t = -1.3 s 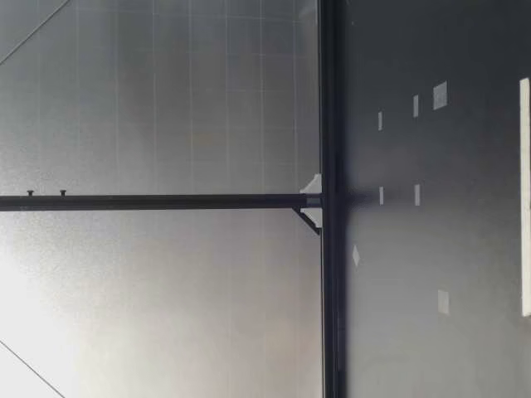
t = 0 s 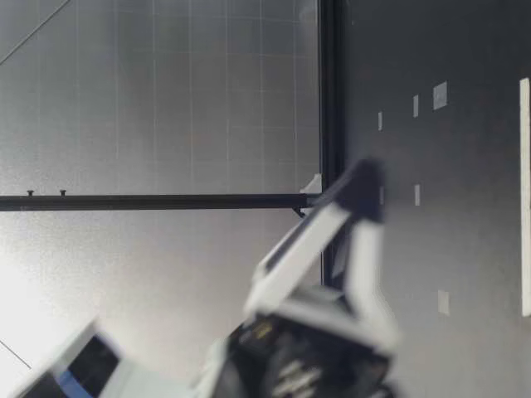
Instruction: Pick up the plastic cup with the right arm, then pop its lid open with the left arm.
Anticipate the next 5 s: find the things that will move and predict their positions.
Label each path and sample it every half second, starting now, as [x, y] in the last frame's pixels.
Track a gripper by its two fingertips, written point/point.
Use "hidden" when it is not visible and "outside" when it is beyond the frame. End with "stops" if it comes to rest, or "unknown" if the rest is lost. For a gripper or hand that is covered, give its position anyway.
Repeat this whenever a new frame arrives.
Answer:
left gripper: [373, 161]/[365, 164] [470, 91]/[458, 90] [508, 72]/[504, 73] [529, 61]/[529, 63] [529, 60]/[529, 63] [529, 58]/[529, 61] [529, 64]/[529, 67] [529, 75]/[529, 76] [529, 76]/[529, 78] [529, 91]/[529, 101] [422, 73]/[474, 85]

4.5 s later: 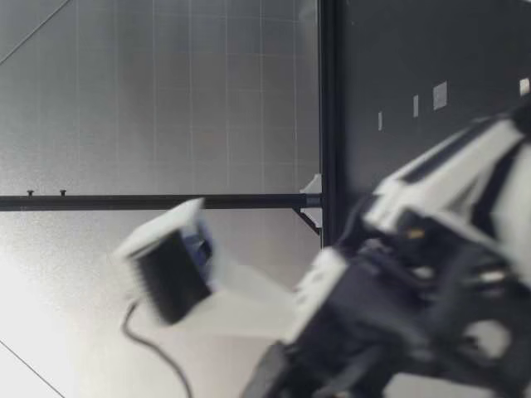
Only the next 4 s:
clear plastic cup: hidden hidden [439, 12] [441, 13] [444, 14] [473, 11] [469, 11] [370, 9] [251, 7]
clear round plastic lid: hidden hidden [412, 24] [410, 23] [408, 22] [425, 31] hidden hidden hidden
left gripper: [529, 91]/[529, 101] [422, 73]/[474, 85] [313, 55]/[416, 68] [295, 53]/[409, 67] [300, 54]/[415, 70] [274, 54]/[390, 65] [305, 66]/[397, 82] [347, 94]/[382, 103] [388, 124]/[358, 122]
right gripper: outside outside outside outside [485, 7]/[452, 37] [513, 8]/[479, 35] [510, 8]/[475, 35] [403, 6]/[386, 39] [273, 3]/[276, 44]

